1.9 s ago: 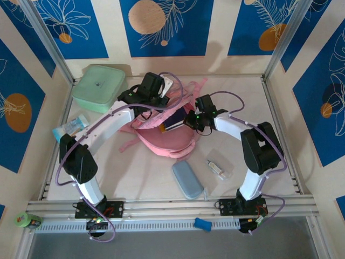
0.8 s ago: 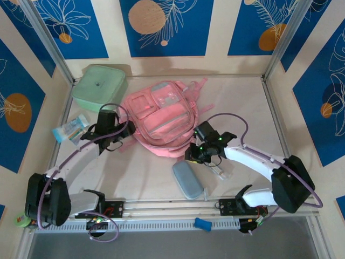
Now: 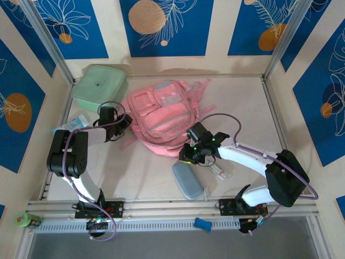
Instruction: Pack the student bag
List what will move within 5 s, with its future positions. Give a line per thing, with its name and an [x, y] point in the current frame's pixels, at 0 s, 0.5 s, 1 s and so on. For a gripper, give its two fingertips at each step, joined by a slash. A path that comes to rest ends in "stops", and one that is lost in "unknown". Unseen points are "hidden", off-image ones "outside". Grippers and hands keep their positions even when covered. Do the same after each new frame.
pink backpack: [162, 117] [163, 117] [164, 117] [165, 116] [163, 113] [160, 107] stops
robot's left gripper: [126, 126]/[130, 120] [128, 123]/[131, 118] [127, 120]/[132, 114] [130, 120]/[133, 115] [134, 114]/[134, 114] [137, 121]/[137, 121] [139, 123]/[139, 123] stops
robot's right gripper: [181, 159]/[185, 160] [180, 157]/[183, 158] [180, 156]/[184, 157] [181, 155]/[184, 156] [182, 148]/[186, 149] [195, 122]/[200, 125] [183, 133]/[191, 134] [150, 142]/[157, 142] [150, 134]/[155, 134] [148, 133]/[152, 132] [152, 131]/[153, 131]

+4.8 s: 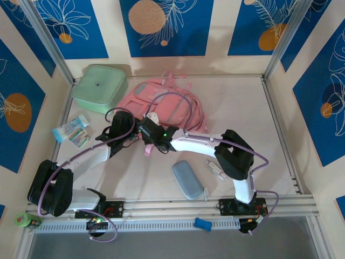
robot's left gripper: [141, 123]/[141, 123] [140, 122]/[140, 122] [136, 124]/[136, 124] [134, 130]/[138, 125] [145, 149]/[151, 140] [161, 142]/[165, 136] [165, 142]/[165, 142] [161, 141]/[161, 141] [160, 133]/[160, 133] [158, 134]/[158, 134] [155, 134]/[155, 134]
robot's right gripper: [150, 131]/[152, 130] [160, 135]/[160, 135] [178, 142]/[179, 142] [176, 145]/[176, 145] [176, 147]/[176, 147] [175, 148]/[175, 148] [176, 149]/[176, 149] [179, 147]/[179, 147] [200, 145]/[201, 145] [183, 142]/[191, 141] [172, 143]/[179, 140]

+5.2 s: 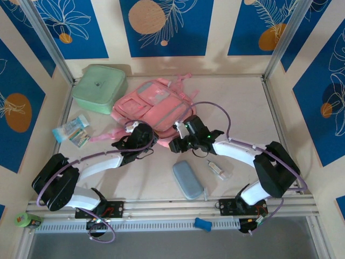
pink backpack: [155, 110] [154, 110] [154, 111] [154, 111] [154, 111] [160, 109] [165, 107] [168, 107] [169, 108] [167, 111] [164, 113]
robot's left gripper: [155, 135]/[155, 134] [155, 135]/[155, 134] [154, 134]/[154, 134] [152, 135]/[152, 135] [152, 135]/[152, 135] [159, 131]/[159, 131] [151, 117]/[151, 117] [145, 135]/[151, 127] [155, 136]/[157, 131] [146, 132]/[146, 131] [127, 125]/[130, 122]
robot's right gripper: [171, 146]/[176, 143] [175, 141]/[177, 140] [184, 140]/[184, 140] [182, 139]/[182, 139] [180, 139]/[181, 139] [192, 136]/[192, 136] [175, 136]/[175, 136] [167, 139]/[167, 139] [167, 141]/[167, 141] [176, 143]/[176, 143] [174, 142]/[174, 142]

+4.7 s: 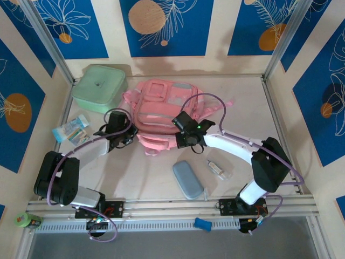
pink backpack: [165, 112] [163, 113] [162, 113] [161, 113] [160, 113] [159, 114] stops
robot's left gripper: [136, 130]/[136, 130] [123, 128]/[129, 121] [149, 146]/[155, 138] [155, 143]/[159, 137] [147, 139]/[147, 139] [132, 137]/[132, 136] [126, 137]/[133, 132] [147, 136]/[156, 134] [147, 147]/[153, 146] [148, 148]/[150, 147] [148, 139]/[150, 139]
robot's right gripper: [184, 140]/[184, 140] [172, 144]/[173, 144] [170, 147]/[170, 147] [170, 147]/[171, 147] [175, 146]/[175, 146] [187, 140]/[187, 140] [178, 143]/[185, 142] [182, 129]/[191, 132] [179, 126]/[187, 131] [181, 123]/[181, 124] [185, 118]/[185, 118]

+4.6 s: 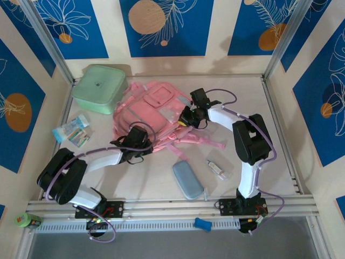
pink backpack: [154, 115] [157, 114] [159, 112] [162, 111] [162, 110] [162, 110] [161, 110] [161, 111] [161, 111] [161, 111] [164, 111]
robot's left gripper: [148, 147]/[150, 147] [146, 136]/[149, 136] [157, 133]/[164, 132] [174, 134]/[182, 132] [176, 126]/[181, 124] [174, 124]/[176, 124] [170, 127]/[174, 126] [169, 127]/[172, 126] [167, 125]/[170, 125] [169, 124]/[169, 124] [160, 131]/[161, 131]
robot's right gripper: [181, 122]/[181, 122] [185, 118]/[185, 118] [184, 117]/[184, 117] [183, 118]/[183, 118] [183, 118]/[183, 118] [182, 117]/[183, 118] [181, 119]/[181, 119] [181, 119]/[181, 119] [181, 119]/[181, 119] [182, 118]/[182, 118] [188, 115]/[188, 115]

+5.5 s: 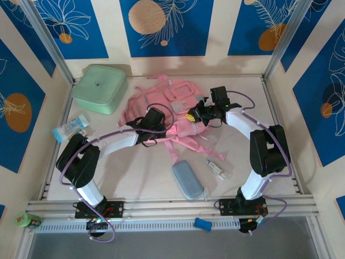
pink backpack: [164, 111] [162, 113] [160, 115] [160, 115] [163, 116] [167, 118] stops
robot's left gripper: [160, 130]/[162, 130] [154, 129]/[154, 129] [165, 136]/[165, 136] [165, 136]/[165, 136] [163, 137]/[164, 137] [153, 137]/[153, 137] [154, 138]/[155, 138] [154, 138]/[154, 138] [154, 138]/[154, 138] [151, 135]/[151, 135] [145, 128]/[146, 128]
robot's right gripper: [187, 116]/[187, 116] [191, 109]/[191, 109] [189, 97]/[193, 102] [175, 127]/[180, 133] [175, 126]/[175, 127] [190, 115]/[191, 116] [174, 124]/[179, 131] [163, 127]/[171, 134] [166, 126]/[170, 130] [174, 122]/[174, 122] [188, 112]/[188, 112]

